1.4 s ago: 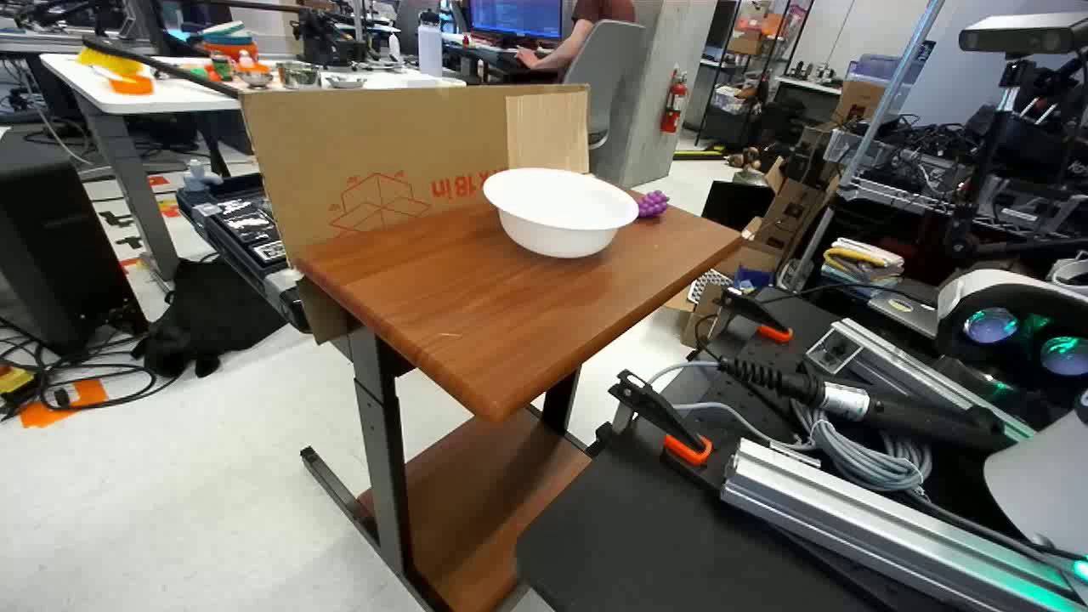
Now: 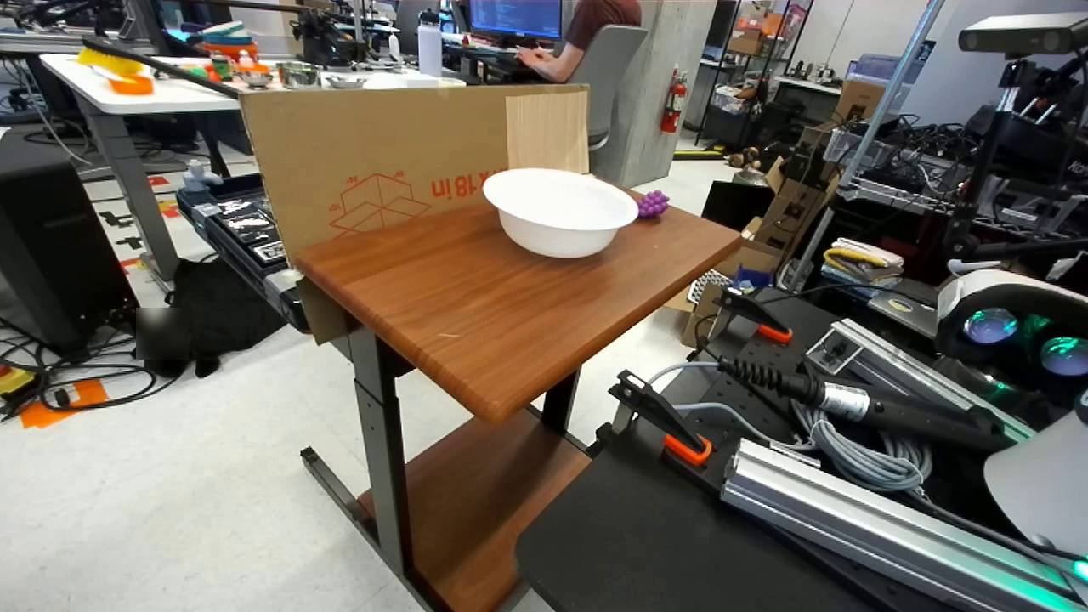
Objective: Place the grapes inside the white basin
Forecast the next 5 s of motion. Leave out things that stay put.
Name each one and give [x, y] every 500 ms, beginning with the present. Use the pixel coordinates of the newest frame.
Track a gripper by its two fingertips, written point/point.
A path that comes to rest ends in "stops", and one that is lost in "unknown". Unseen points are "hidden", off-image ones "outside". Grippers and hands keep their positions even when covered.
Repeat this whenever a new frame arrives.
gripper: outside [792, 19]/outside [775, 29]/outside [732, 73]/[677, 47] [677, 128]/[640, 105] [652, 163]/[633, 145] [641, 161]/[636, 149] [665, 182]/[644, 172] [693, 176]/[658, 167] [685, 189]/[654, 177] [671, 212]/[652, 201]

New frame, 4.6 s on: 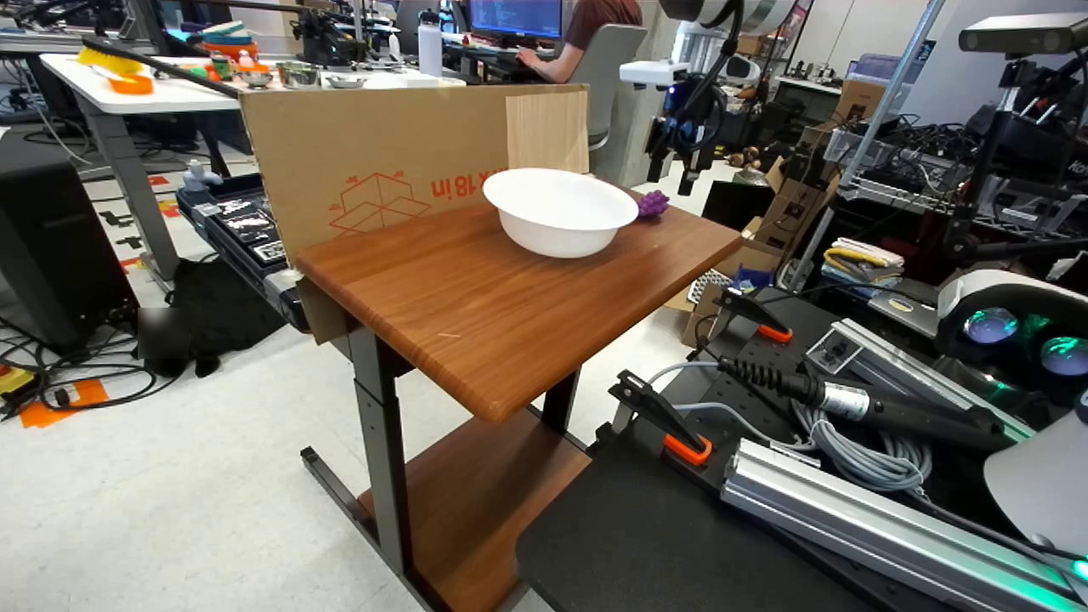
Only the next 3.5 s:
purple toy grapes: [649, 204] [645, 198] [639, 186] [624, 141] [592, 94] [568, 138] [573, 185] [576, 218]
gripper: [683, 194]/[654, 182] [667, 213]/[652, 204] [654, 201]/[646, 195] [642, 149]/[634, 142] [600, 110]/[590, 102] [586, 159]/[575, 152] [595, 185]/[580, 177] [621, 154]/[589, 137]

